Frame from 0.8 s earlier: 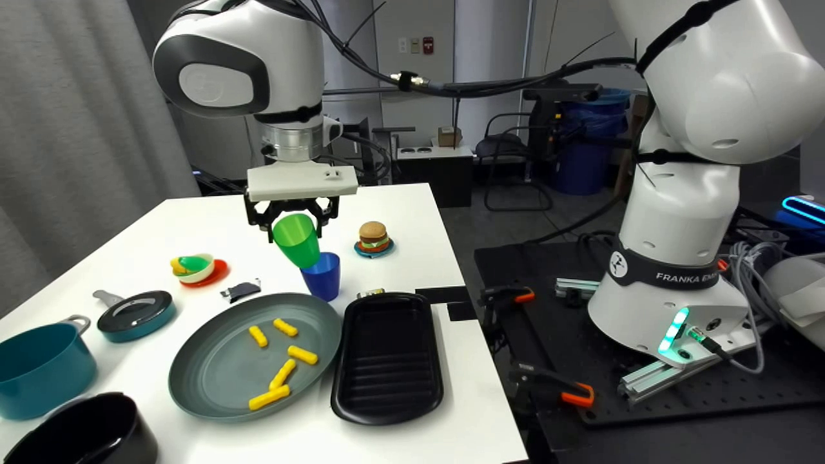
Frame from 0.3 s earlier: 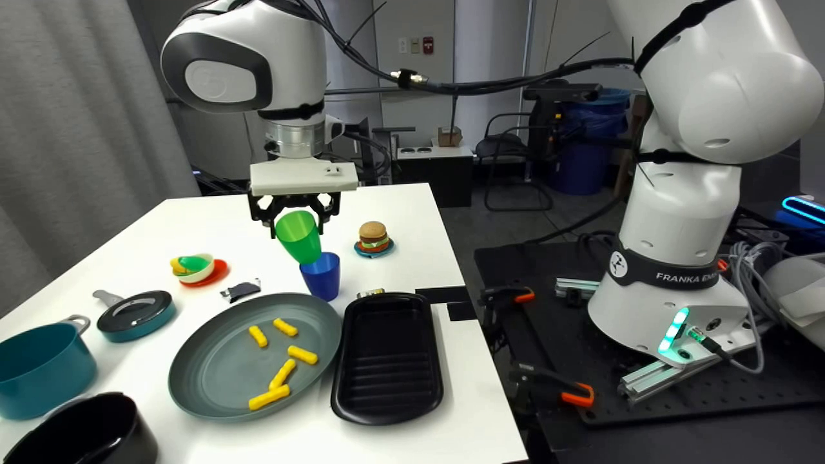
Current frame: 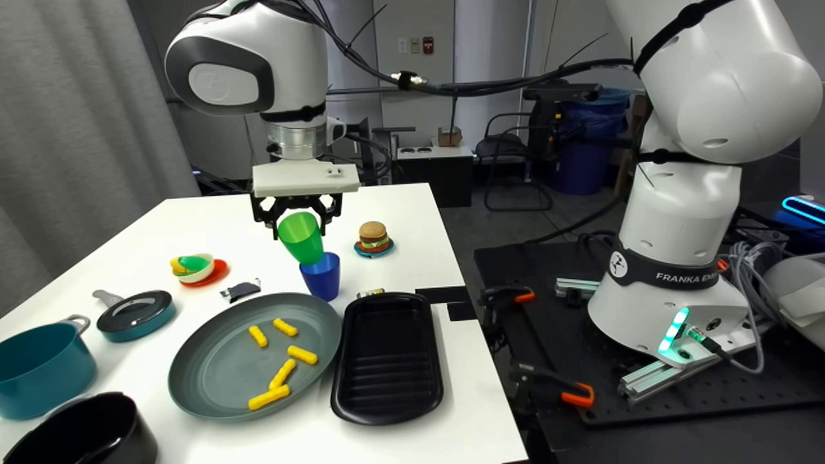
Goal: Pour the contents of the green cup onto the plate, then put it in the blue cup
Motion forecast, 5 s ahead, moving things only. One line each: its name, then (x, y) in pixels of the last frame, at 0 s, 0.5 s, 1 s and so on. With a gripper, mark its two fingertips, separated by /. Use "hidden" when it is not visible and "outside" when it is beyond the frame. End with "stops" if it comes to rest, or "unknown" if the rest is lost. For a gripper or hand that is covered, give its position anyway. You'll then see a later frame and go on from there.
green cup: (302, 238) (305, 246) (312, 252) (317, 262) (318, 271) stops
gripper: (322, 232)/(280, 236) (325, 240)/(284, 244) (331, 248)/(291, 254) (335, 248)/(296, 252) (337, 246)/(289, 251) (339, 246)/(291, 252) (339, 230)/(291, 240) (317, 209)/(268, 223) (310, 183)/(271, 196) (327, 178)/(310, 192) (361, 175)/(356, 190)

